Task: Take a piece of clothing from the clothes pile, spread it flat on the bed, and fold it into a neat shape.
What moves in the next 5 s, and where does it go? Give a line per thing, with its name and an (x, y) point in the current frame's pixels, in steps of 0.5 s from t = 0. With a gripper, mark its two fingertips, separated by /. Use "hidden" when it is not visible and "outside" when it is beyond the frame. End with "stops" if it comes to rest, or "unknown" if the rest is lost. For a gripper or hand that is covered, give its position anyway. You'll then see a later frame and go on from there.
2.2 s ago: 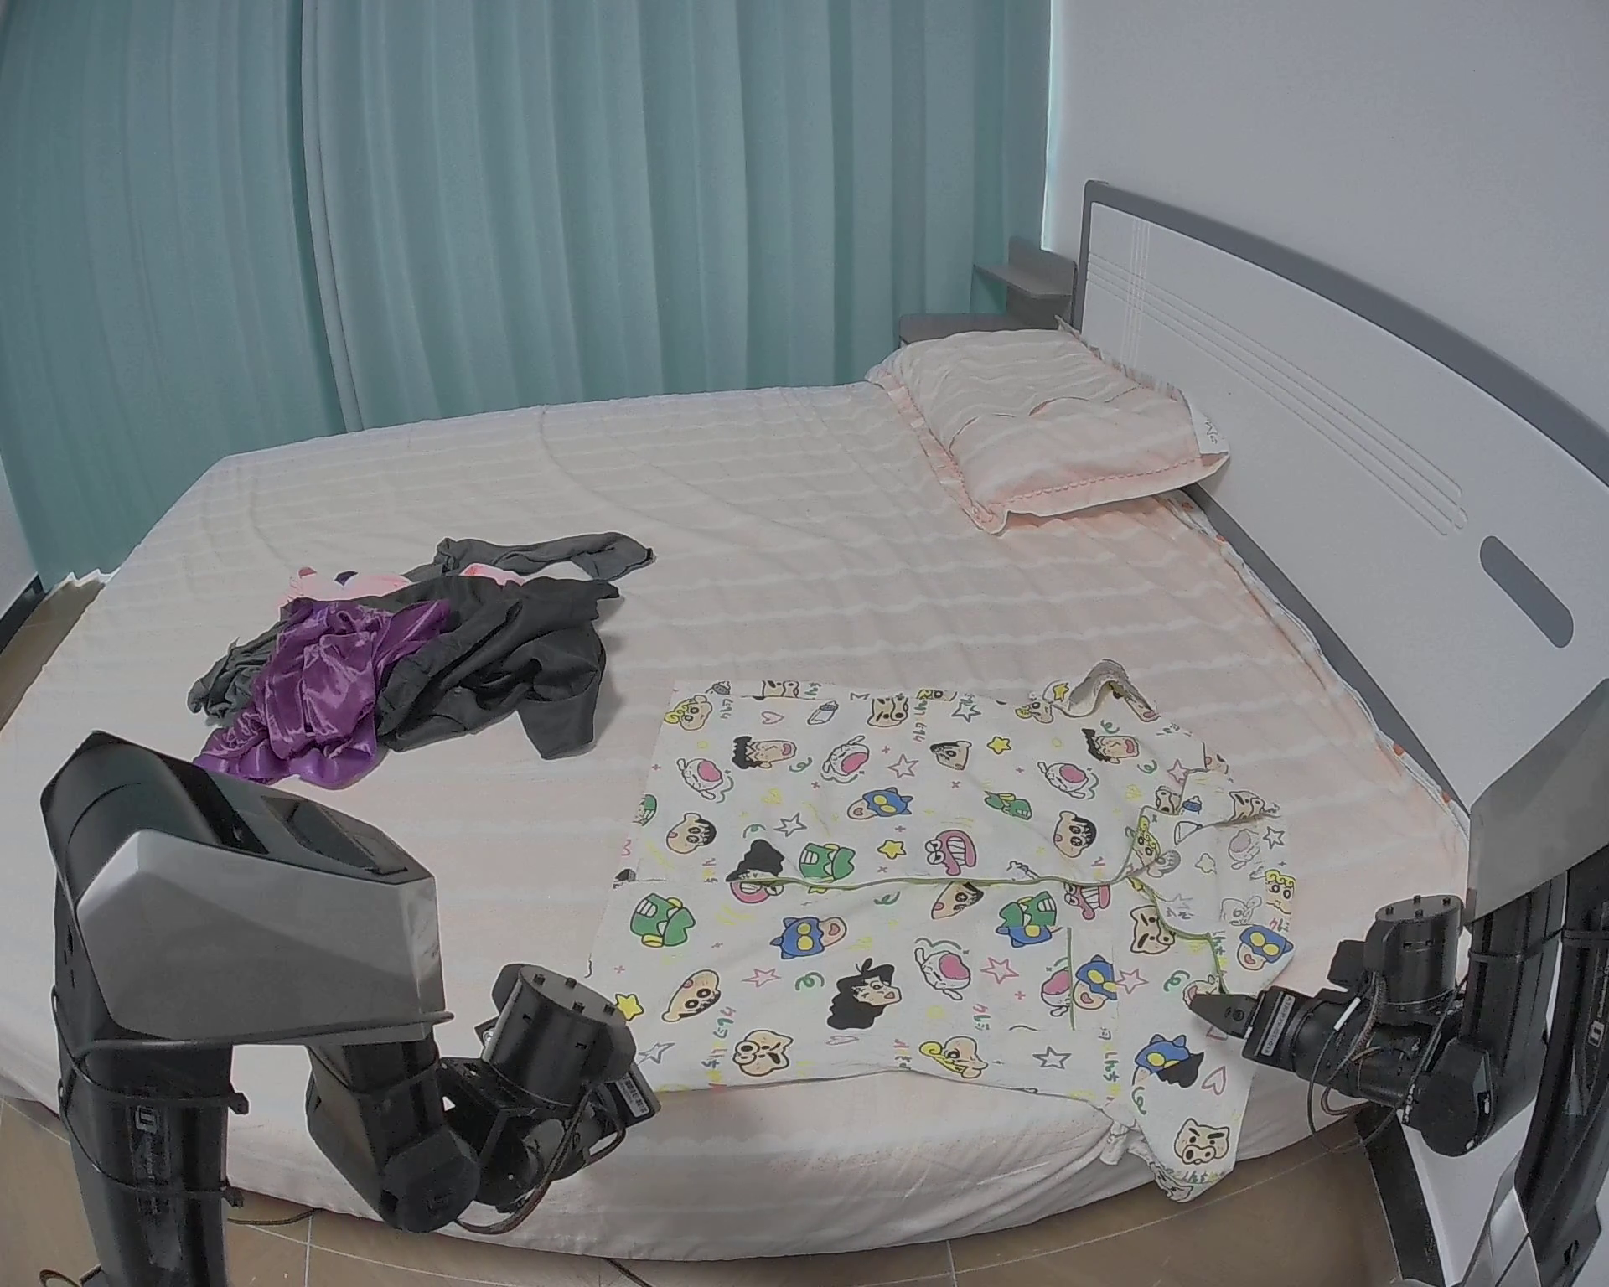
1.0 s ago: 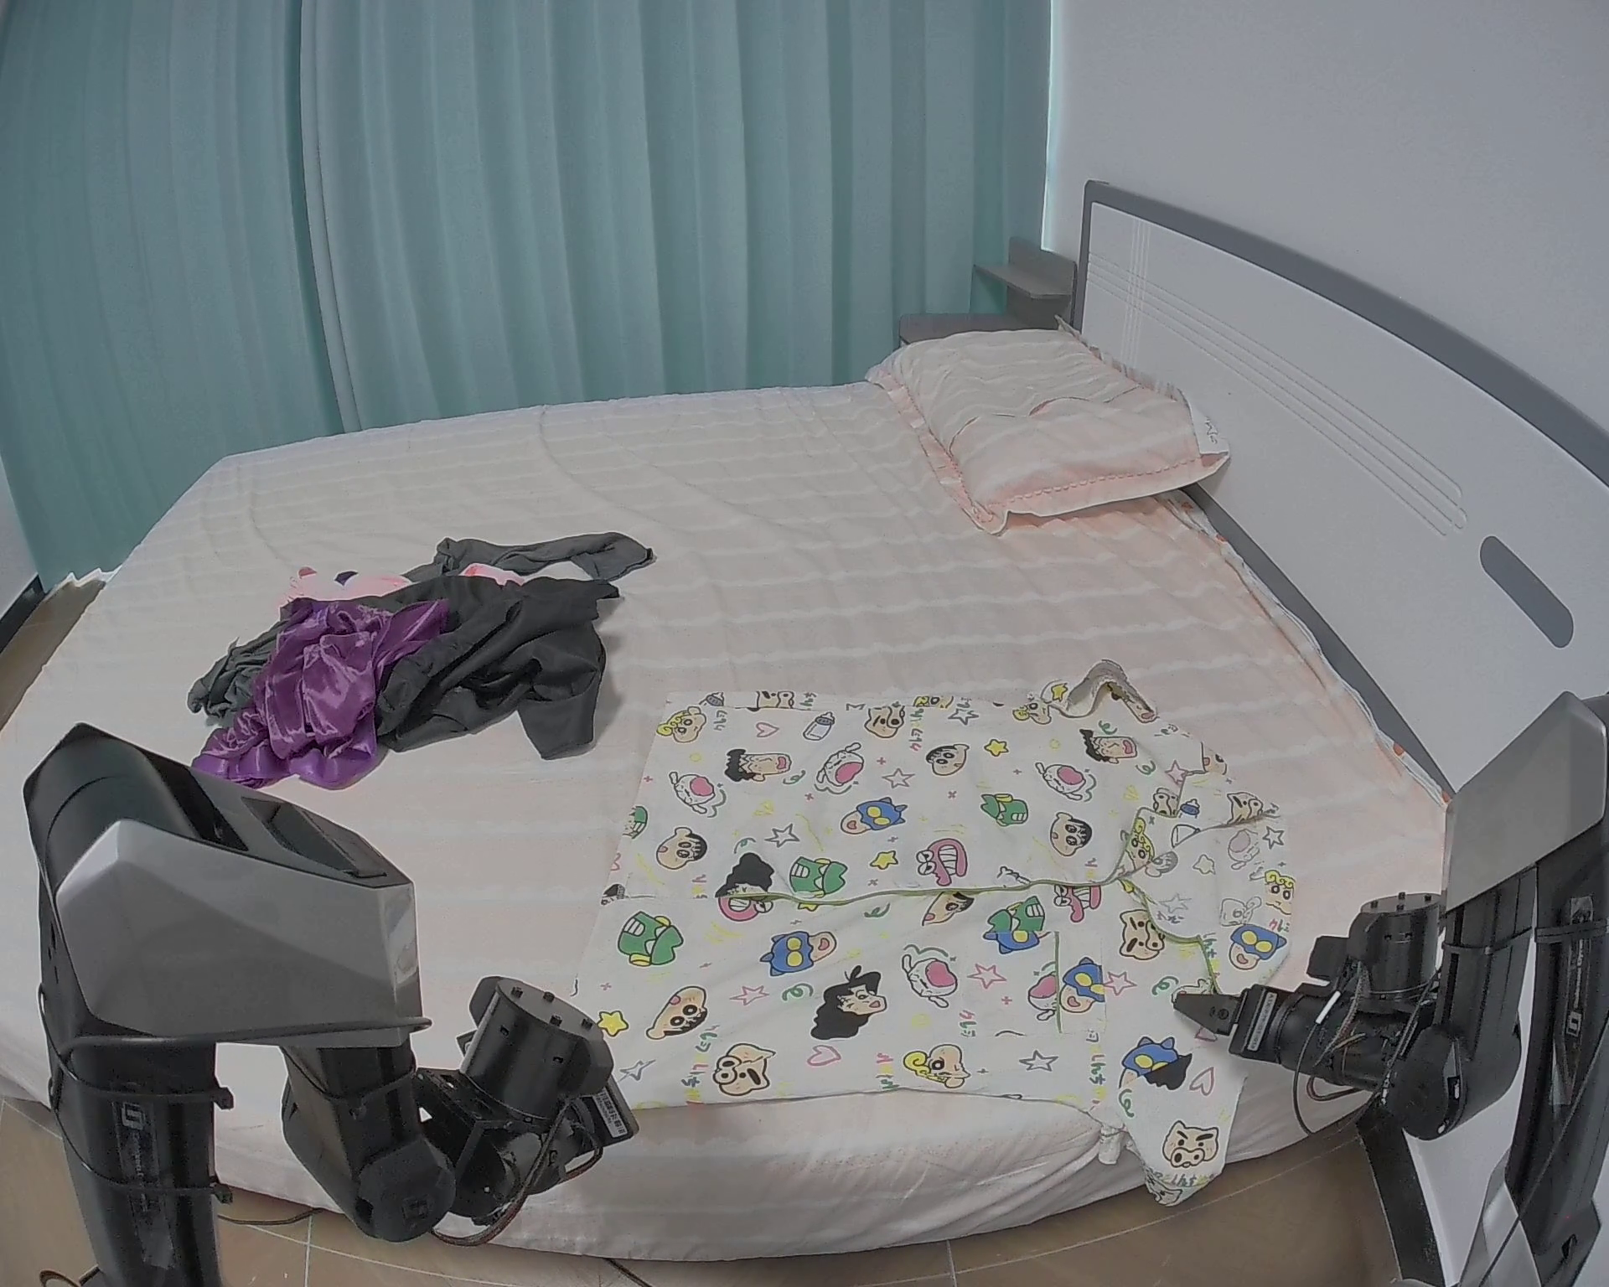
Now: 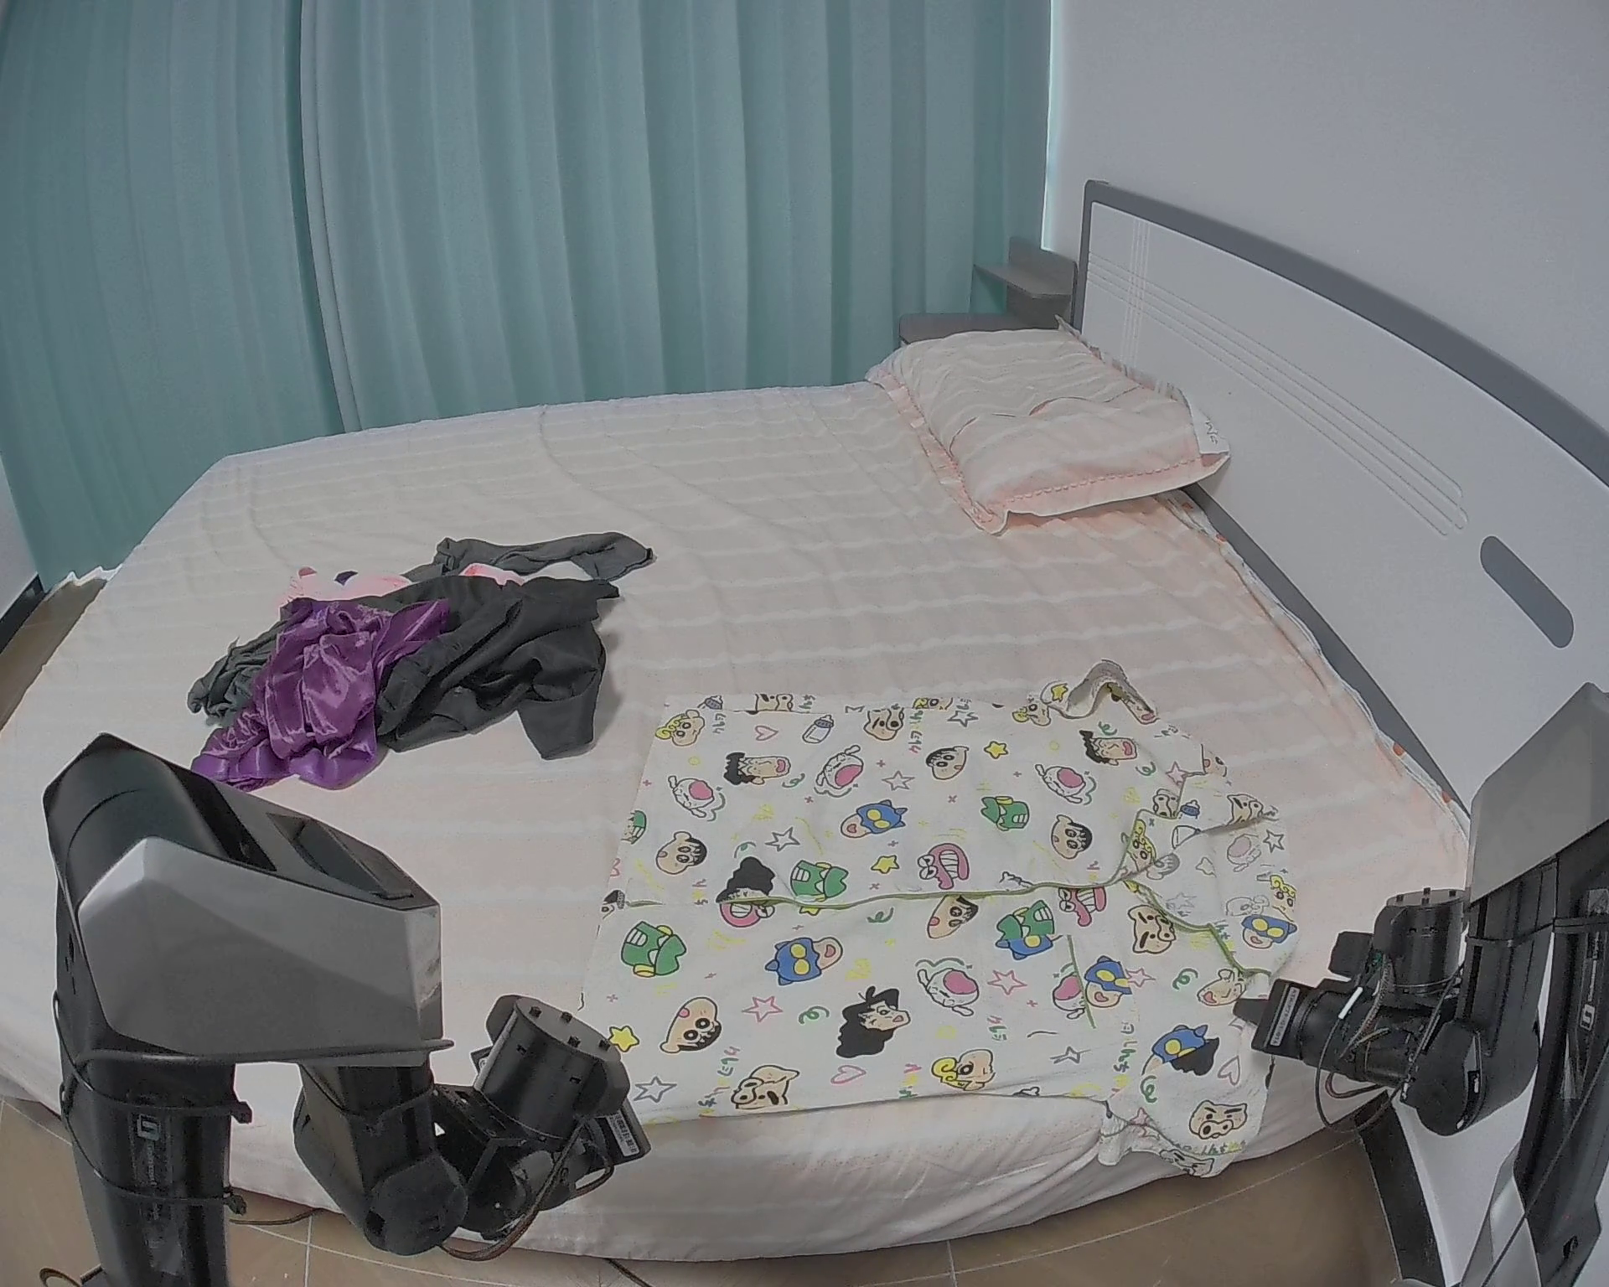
white cartoon-print pajama shirt: (943, 915) (945, 925) (943, 928) (943, 928) (933, 964) (924, 1001) (892, 1020) (855, 1026) (855, 1026) (855, 1041) (855, 1060)
robot's left gripper: (591, 1116)/(596, 1114) (587, 1132)/(600, 1129) (529, 1121)/(643, 1085) (519, 1026)/(614, 954) (518, 1013)/(610, 939) (535, 1019)/(628, 944) (538, 1024)/(633, 950) (543, 1013)/(630, 931) (544, 1004)/(614, 912) (536, 1001)/(590, 901) (535, 1008)/(591, 910)
robot's right gripper: (1243, 1006)/(1247, 1007) (1249, 1028)/(1259, 1029) (1256, 976)/(1330, 993) (1276, 934)/(1349, 953) (1280, 921)/(1353, 939) (1267, 922)/(1340, 942) (1258, 917)/(1330, 939) (1149, 798)/(1216, 847) (1048, 691)/(1117, 760) (1015, 734)/(1085, 799) (998, 732)/(1069, 796)

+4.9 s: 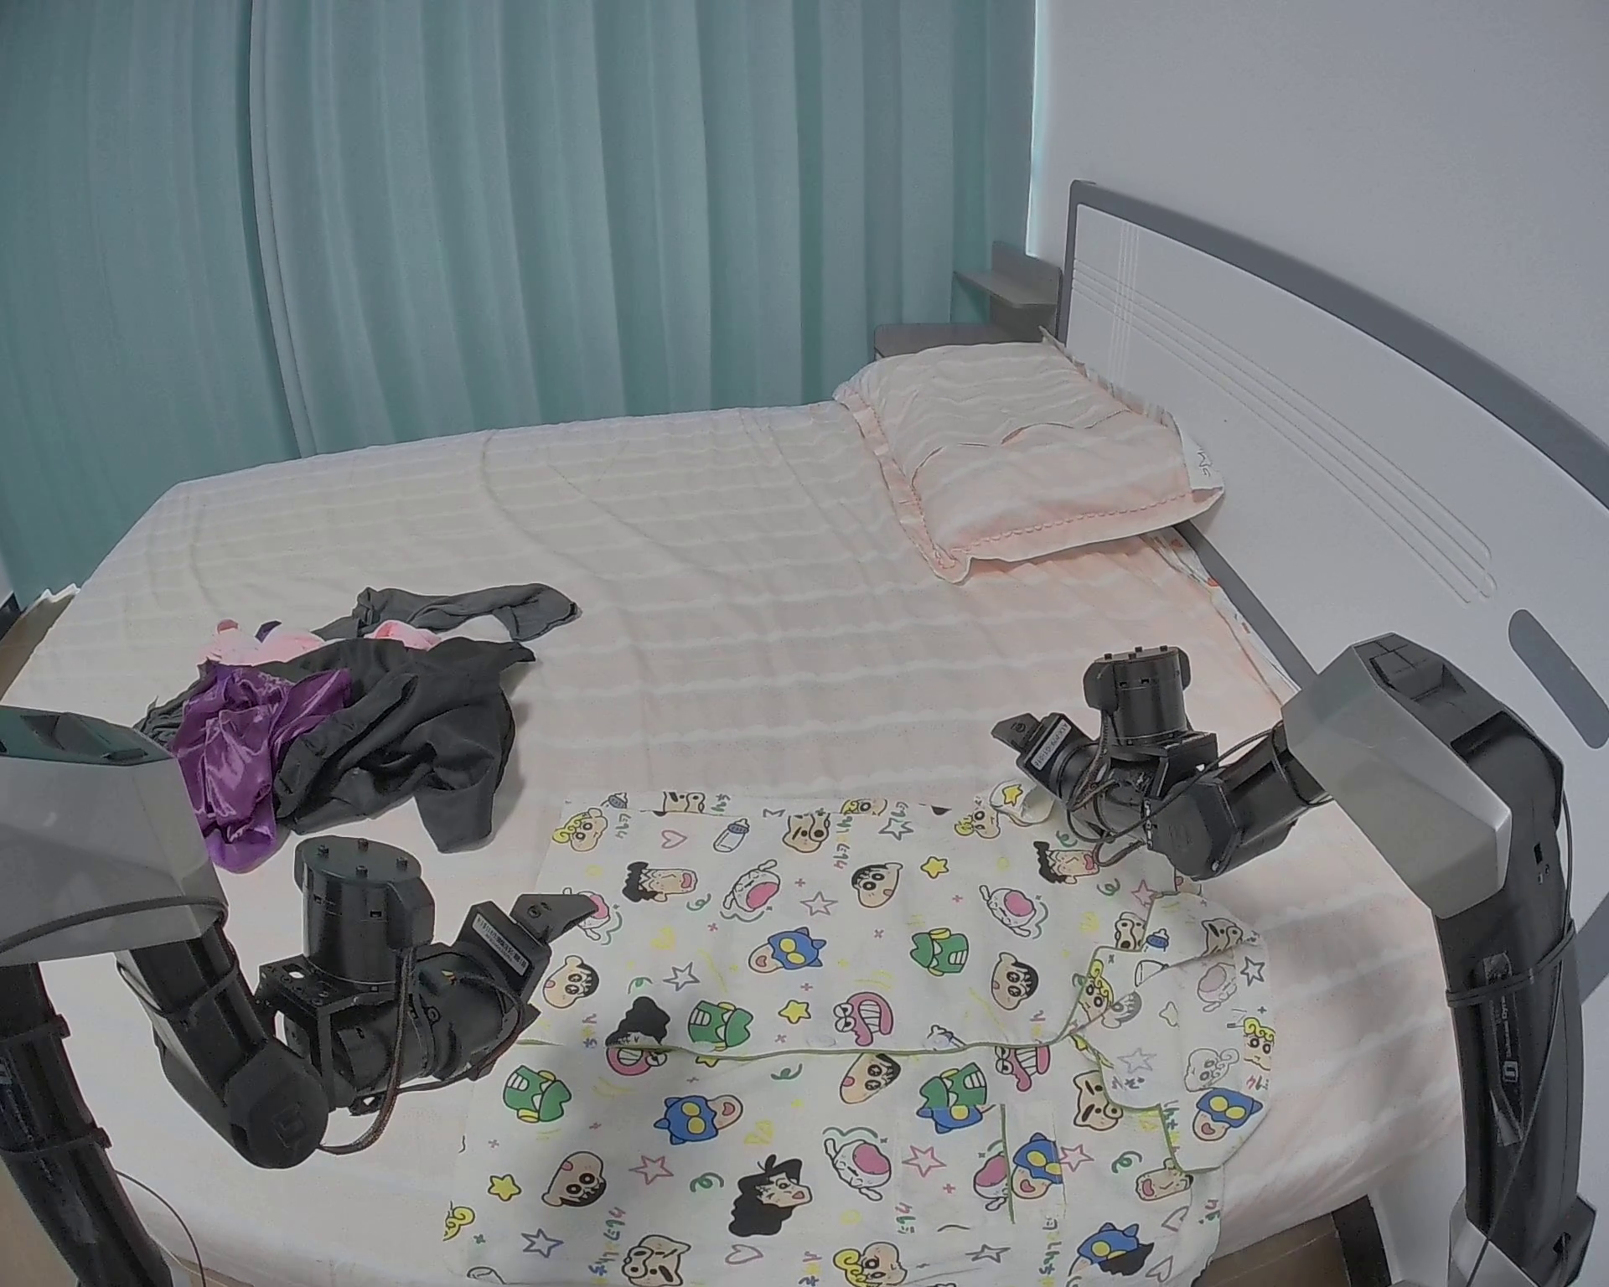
white cartoon-print pajama shirt: (855, 1056) (858, 1073) (860, 1068) (860, 1068) (860, 1068) (860, 1008) (896, 978) (933, 949) (937, 922) (936, 914) (939, 908)
robot's left gripper: (535, 1007)/(591, 908) (535, 1010)/(591, 912) (535, 1009)/(591, 911) (535, 1010)/(591, 912) (536, 1016)/(593, 918) (539, 1028)/(599, 932) (543, 1060)/(619, 980) (567, 1086)/(650, 1012) (574, 1116)/(666, 1052) (573, 1134)/(671, 1079) (574, 1135)/(673, 1081)
robot's right gripper: (1002, 733)/(1073, 798) (996, 750)/(1068, 812) (1013, 607)/(1071, 677) (1042, 642)/(1106, 700) (1094, 718)/(1161, 773) (1171, 779)/(1235, 838) (1206, 871)/(1271, 927) (1216, 942)/(1287, 988) (1226, 981)/(1302, 1016) (1185, 1031)/(1267, 1037) (1219, 991)/(1227, 991)

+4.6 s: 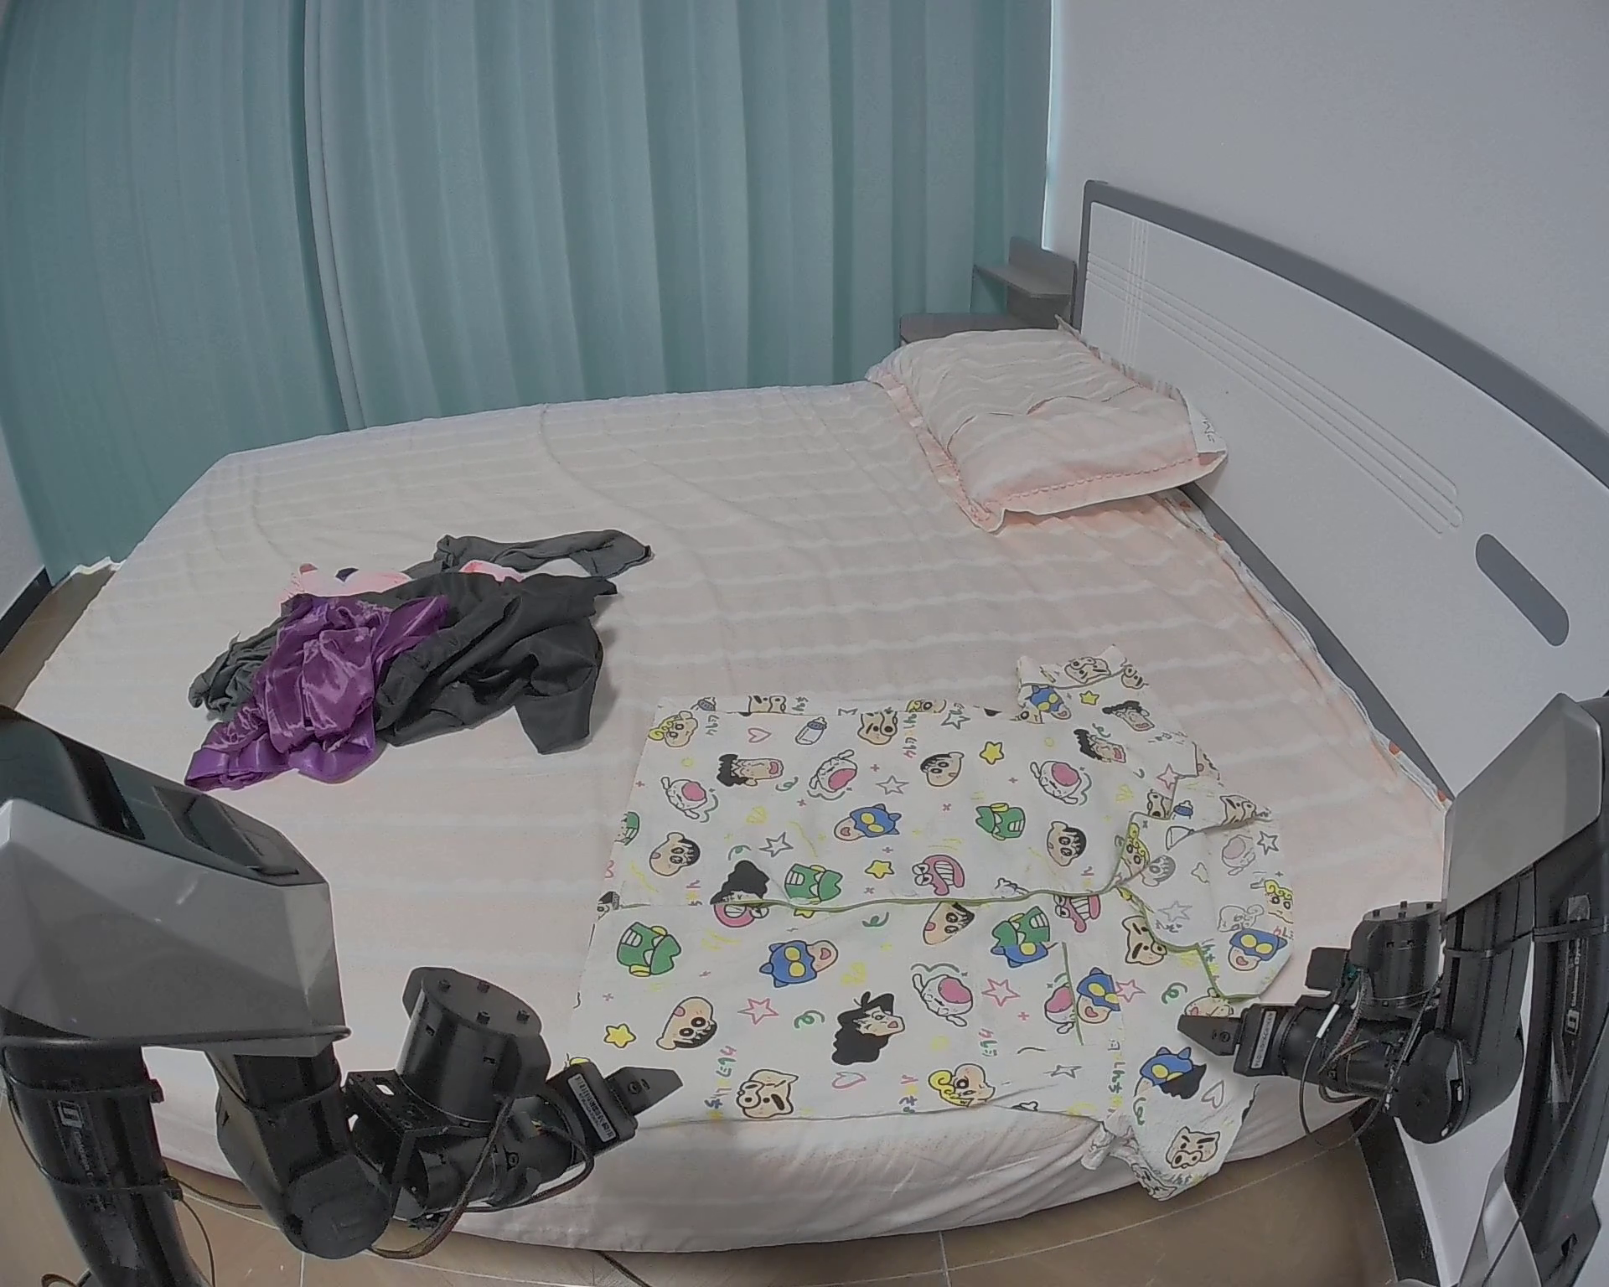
white cartoon-print pajama shirt: (935, 912) (940, 907) (945, 901) (950, 895) (952, 876) (953, 862) (953, 857) stops
robot's right gripper: (1185, 1021)/(1267, 1023) (1227, 967)/(1231, 967) (1233, 898)/(1253, 900) (1231, 926)/(1305, 936) (1253, 969)/(1328, 979) (1216, 1050)/(1294, 1046) (1177, 1054)/(1257, 1045) (1180, 1051)/(1259, 1044) (1169, 1072)/(1241, 1071) (1149, 1080)/(1222, 1075) (1191, 1052)/(1263, 1045)

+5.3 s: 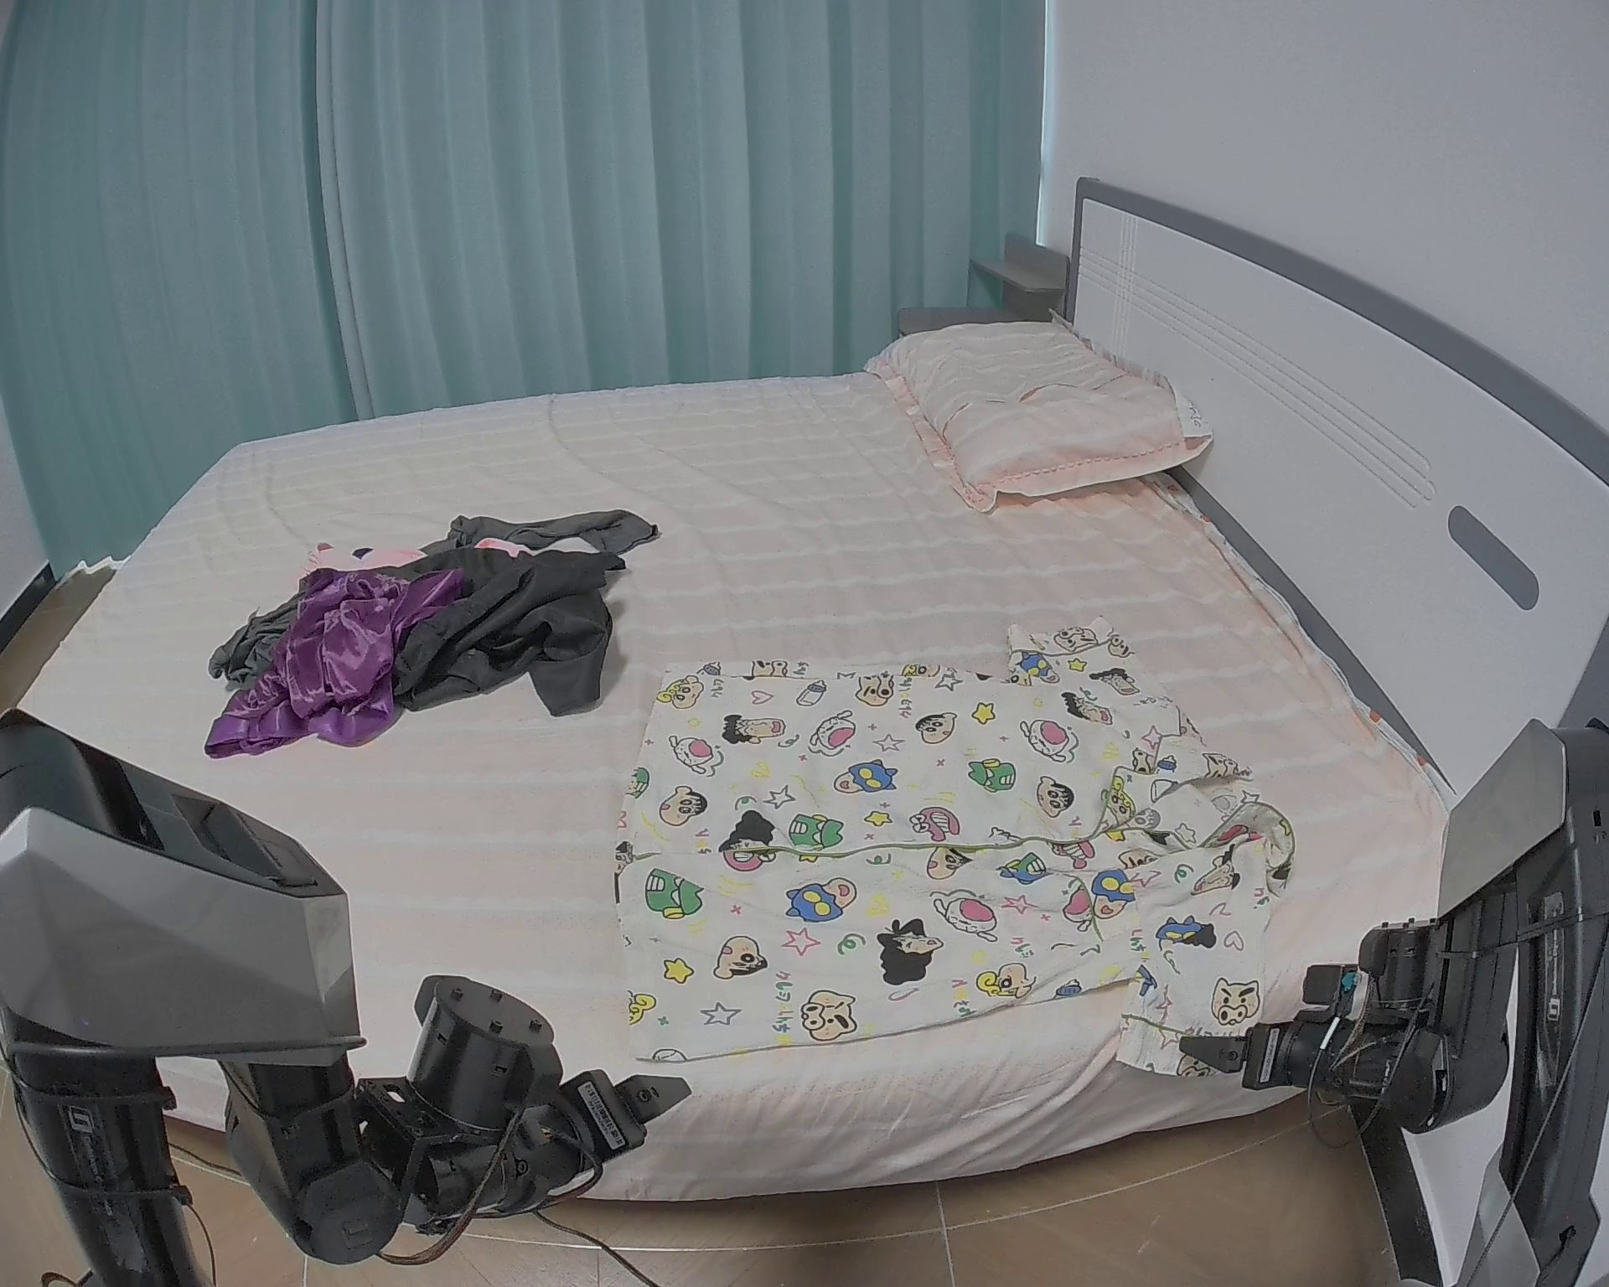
robot's left gripper: (581, 1141)/(681, 1088) (580, 1140)/(680, 1087) (580, 1140)/(680, 1086) (580, 1140)/(680, 1087) (581, 1141)/(681, 1088) (581, 1141)/(681, 1088) (580, 1141)/(681, 1088) (580, 1142)/(680, 1089) (578, 1143)/(678, 1089) (557, 1122)/(653, 1064) (574, 1089)/(678, 1045)
robot's right gripper: (1185, 1044)/(1256, 1037) (1185, 1023)/(1233, 1017) (1228, 997)/(1231, 996) (1234, 922)/(1240, 922) (1242, 911)/(1312, 917) (1251, 958)/(1317, 938) (1210, 974)/(1274, 940) (1238, 987)/(1241, 985) (1247, 1025)/(1250, 1024) (1234, 1064)/(1236, 1064) (1223, 1064)/(1226, 1064)

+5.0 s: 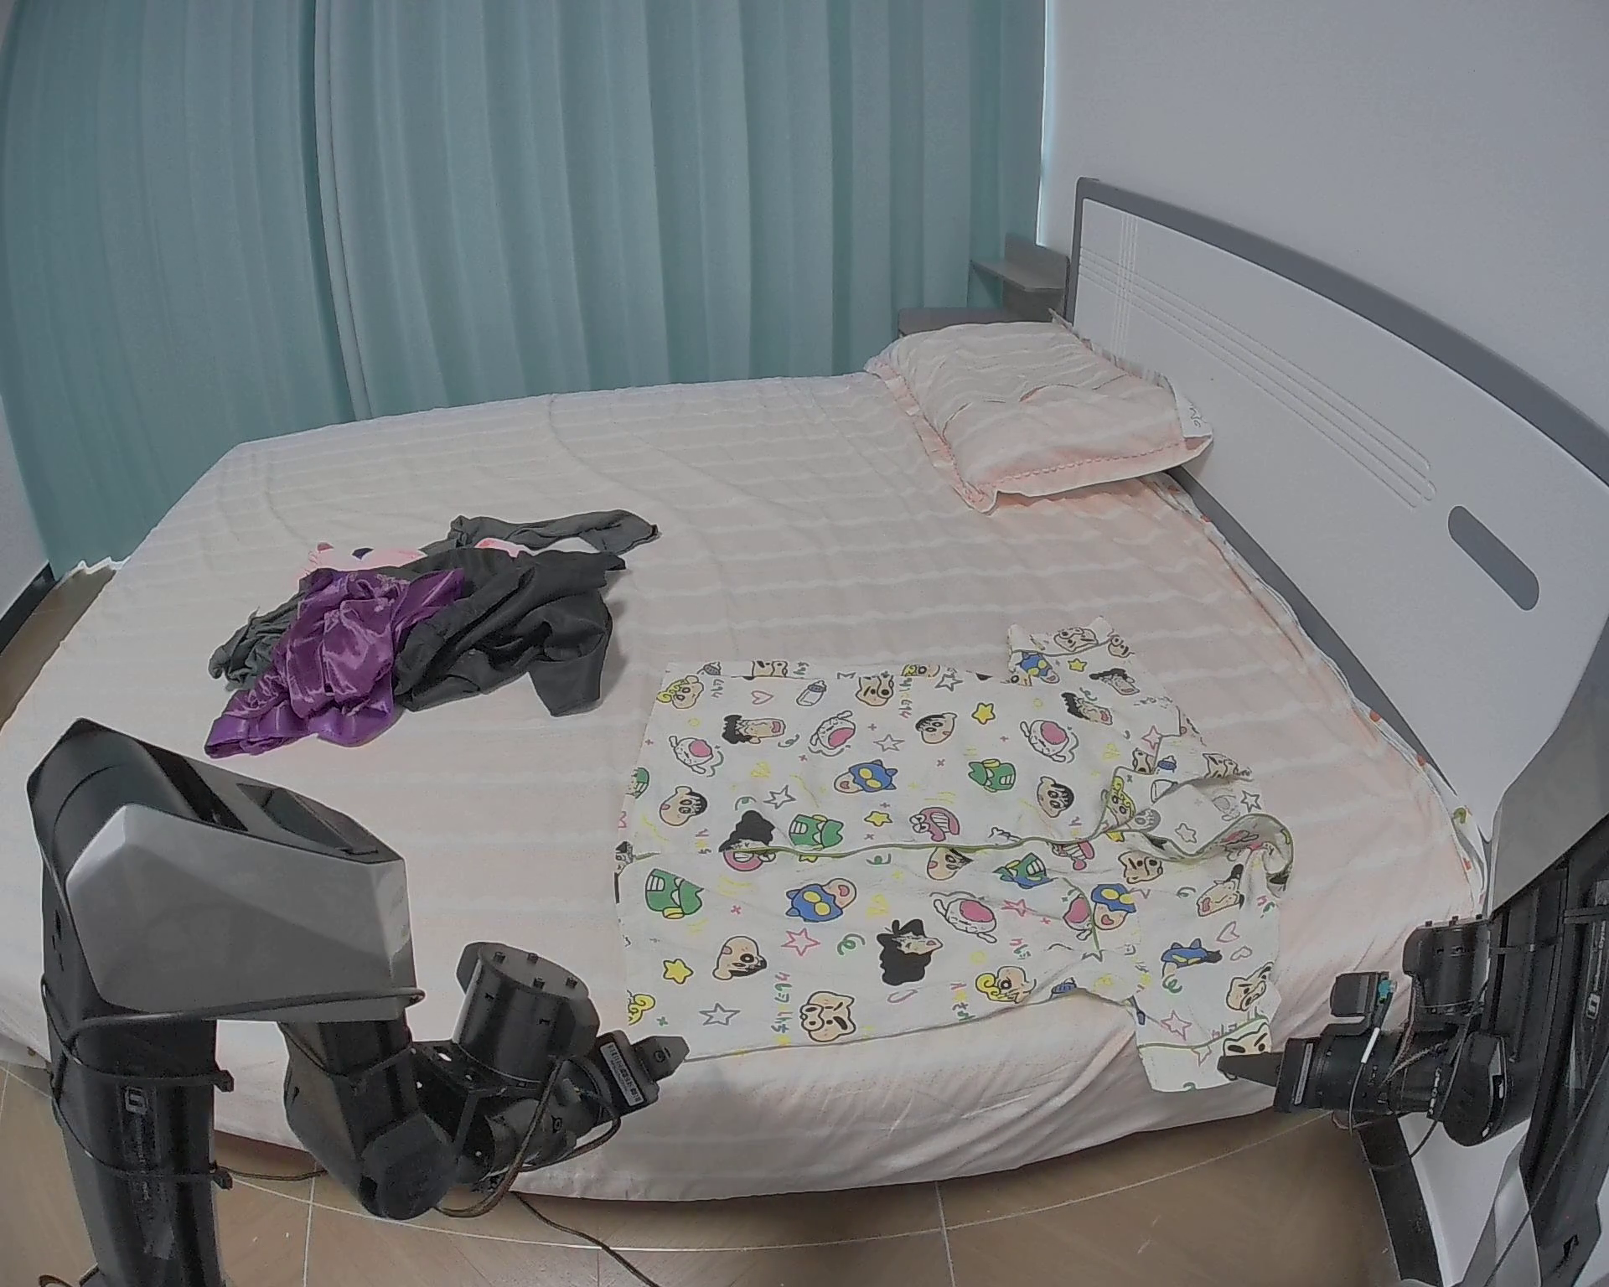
white cartoon-print pajama shirt: (955, 852) (955, 852) (955, 852) (955, 856) (955, 862) (955, 870) (951, 888) (947, 899) (945, 896) (943, 892) (948, 860)
robot's left gripper: (574, 1089)/(678, 1045) (579, 1044)/(684, 1007) (621, 1019)/(727, 983) (658, 1015)/(698, 1003) (648, 1033)/(652, 1031) (626, 1059)/(631, 1058) (602, 1088)/(607, 1087) (588, 1116)/(594, 1114) (587, 1095)/(593, 1093) (604, 1081)/(609, 1078) (606, 982)/(611, 978)
robot's right gripper: (1223, 1064)/(1226, 1064) (1220, 1062)/(1223, 1062) (1220, 1061)/(1223, 1061) (1223, 1060)/(1225, 1060) (1233, 1073)/(1236, 1073) (1247, 1112)/(1250, 1112) (1256, 1131)/(1259, 1130) (1264, 1166)/(1268, 1166) (1274, 1091)/(1277, 1090) (1274, 990)/(1278, 990) (1270, 905)/(1274, 906)

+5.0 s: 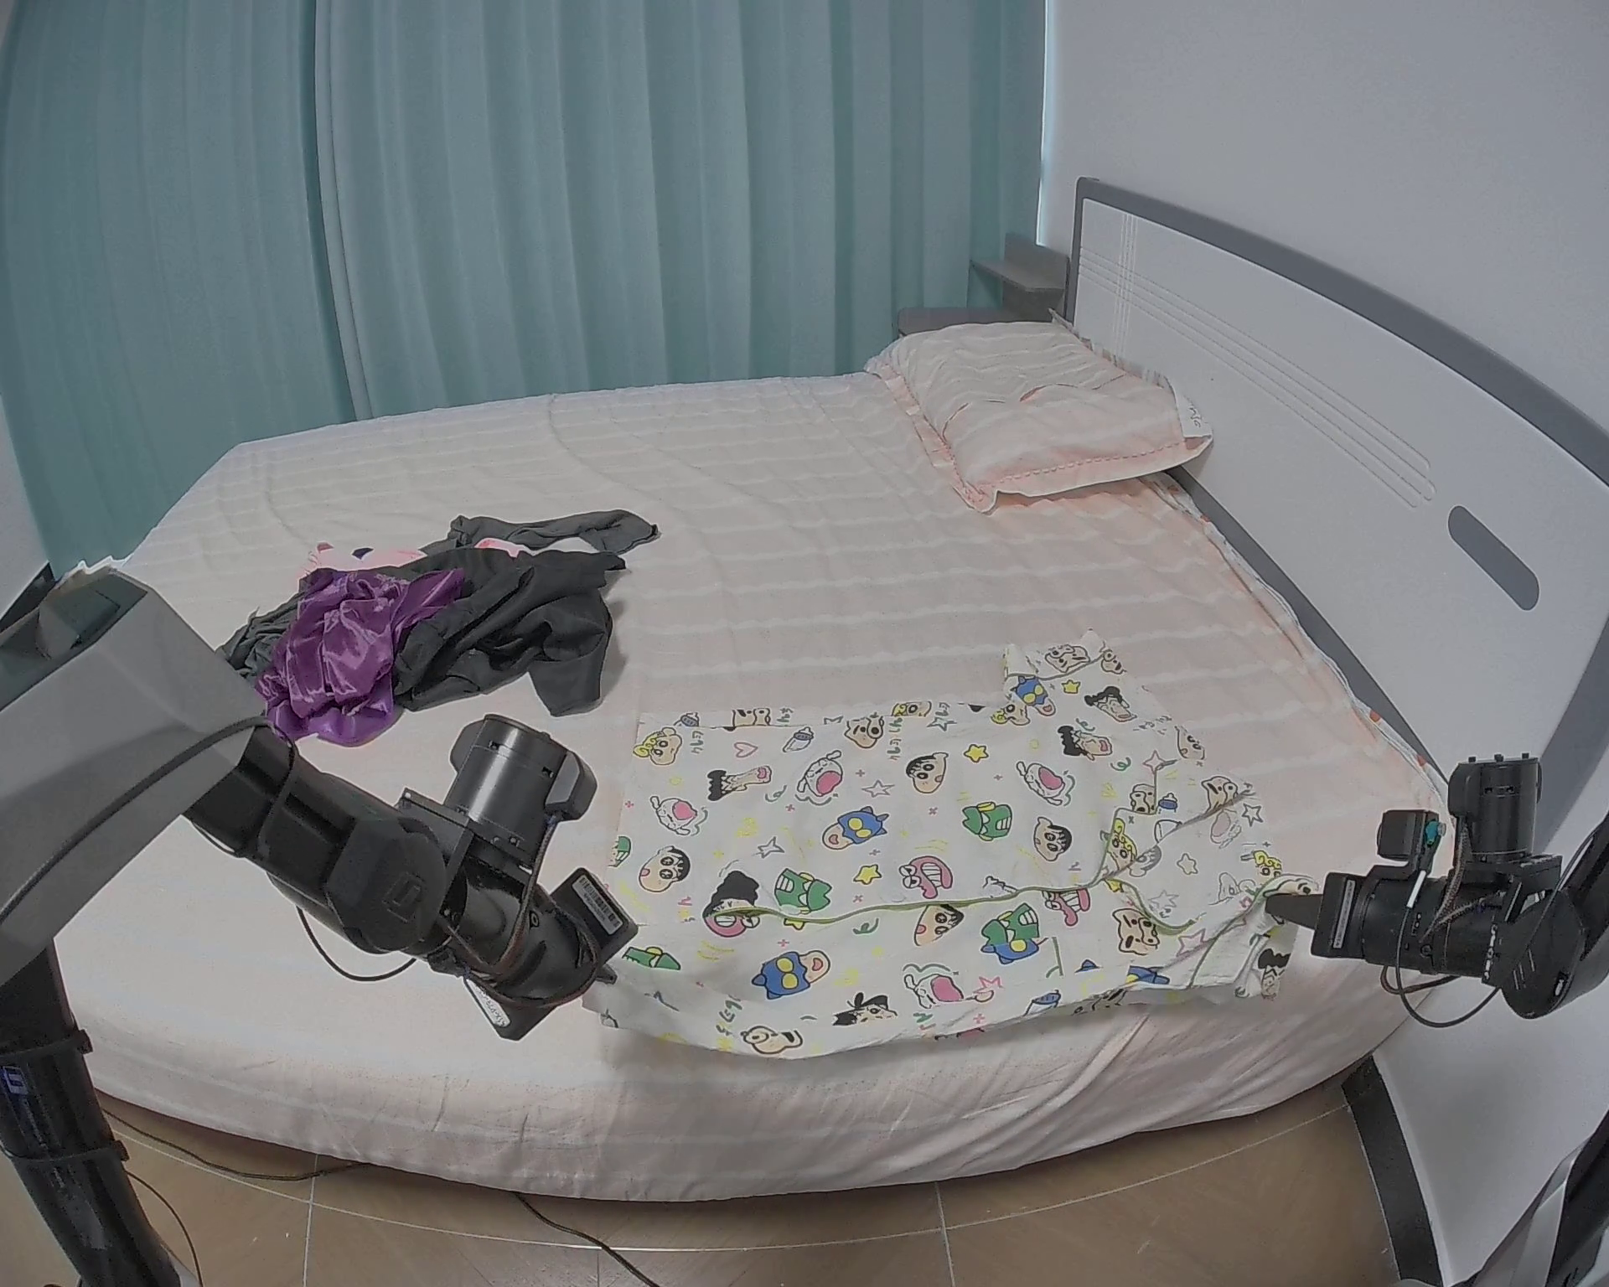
white cartoon-print pajama shirt: (948, 860) (948, 842) (944, 861) (943, 875) (945, 868) (949, 857) (950, 848) (950, 840) (949, 827) (946, 814) (947, 794)
robot's left gripper: (606, 982)/(611, 978) (616, 973)/(620, 969) (596, 1049)/(600, 1045) (585, 1092)/(590, 1089) (598, 1058)/(603, 1054) (627, 962)/(631, 958) (640, 909)/(644, 904) (633, 887)/(636, 883) (638, 882)/(641, 878) (600, 933)/(671, 845) (586, 938)/(658, 829)
robot's right gripper: (1270, 905)/(1274, 906) (1291, 852)/(1294, 853) (1311, 878)/(1315, 879) (1317, 929)/(1320, 929) (1319, 891)/(1322, 891) (1293, 827)/(1296, 828) (1278, 795)/(1281, 796) (1269, 795)/(1272, 796) (1244, 803)/(1247, 804) (1211, 791)/(1274, 833) (1249, 715)/(1305, 791)

